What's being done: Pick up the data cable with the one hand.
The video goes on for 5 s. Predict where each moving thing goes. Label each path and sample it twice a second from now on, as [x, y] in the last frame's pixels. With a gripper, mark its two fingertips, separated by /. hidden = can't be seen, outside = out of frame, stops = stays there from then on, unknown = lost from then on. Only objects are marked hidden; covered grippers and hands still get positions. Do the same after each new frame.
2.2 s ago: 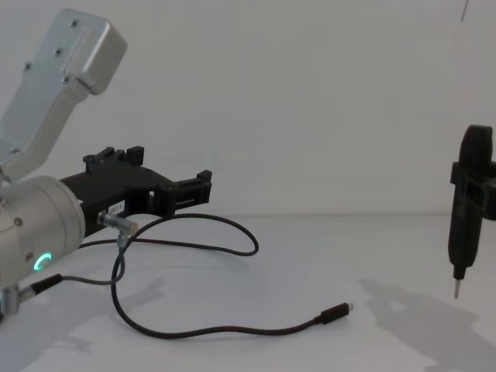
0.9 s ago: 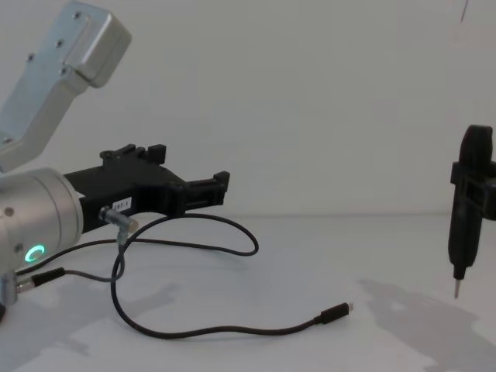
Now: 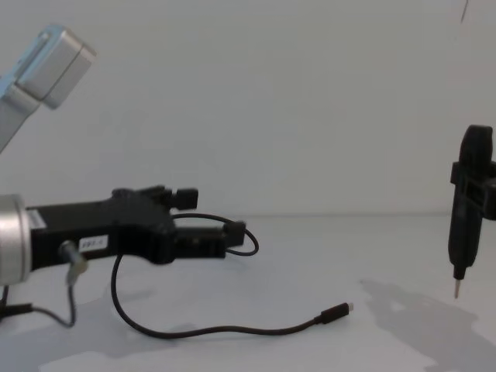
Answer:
black data cable: [184, 273] [184, 273] [184, 273] [184, 273] [184, 273] [182, 272] [177, 269] [176, 254] [175, 236] [173, 222] [171, 217]
voltage tester pen: [468, 206] [468, 206] [468, 206] [468, 206] [468, 206] [468, 206] [468, 206] [468, 206] [468, 206] [457, 171] [428, 87]
left gripper: [243, 233]/[196, 198] [233, 270]/[195, 230] [229, 301]/[199, 257] [236, 324]/[209, 276] [243, 334]/[222, 292] [245, 329]/[233, 304] [238, 322]/[236, 312] [235, 282]/[234, 276] [233, 235]/[231, 229] [228, 210]/[225, 205] [226, 201]/[223, 195]
right gripper: [455, 174]/[478, 170] [455, 174]/[478, 170] [455, 174]/[478, 170] [455, 174]/[478, 170] [455, 174]/[478, 170] [455, 174]/[478, 170] [455, 174]/[478, 170] [455, 174]/[478, 170] [455, 174]/[478, 170] [447, 137]/[470, 136] [428, 55]/[448, 55]

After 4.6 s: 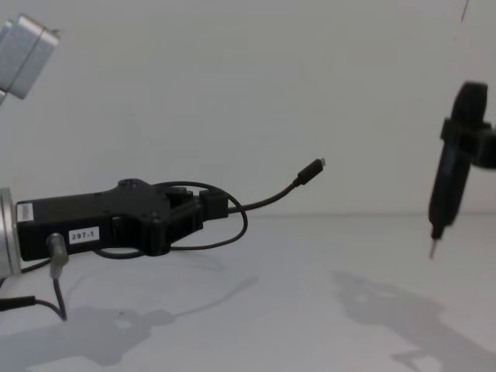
voltage tester pen: [455, 164] [421, 68] [395, 10] [379, 17] [370, 29] [373, 40] [374, 54] [379, 56] [381, 57] [376, 57] [371, 60]
left gripper: [227, 205]/[224, 200] [226, 199]/[222, 194] [226, 196]/[222, 191] stops
right gripper: [446, 129]/[468, 129] [423, 37]/[443, 37] outside [384, 0]/[402, 0] [377, 0]/[395, 0] [373, 2]/[391, 9] [373, 16]/[391, 22] [379, 19]/[397, 24] [381, 19]/[399, 25] [377, 17]/[396, 23] [372, 20]/[391, 26]

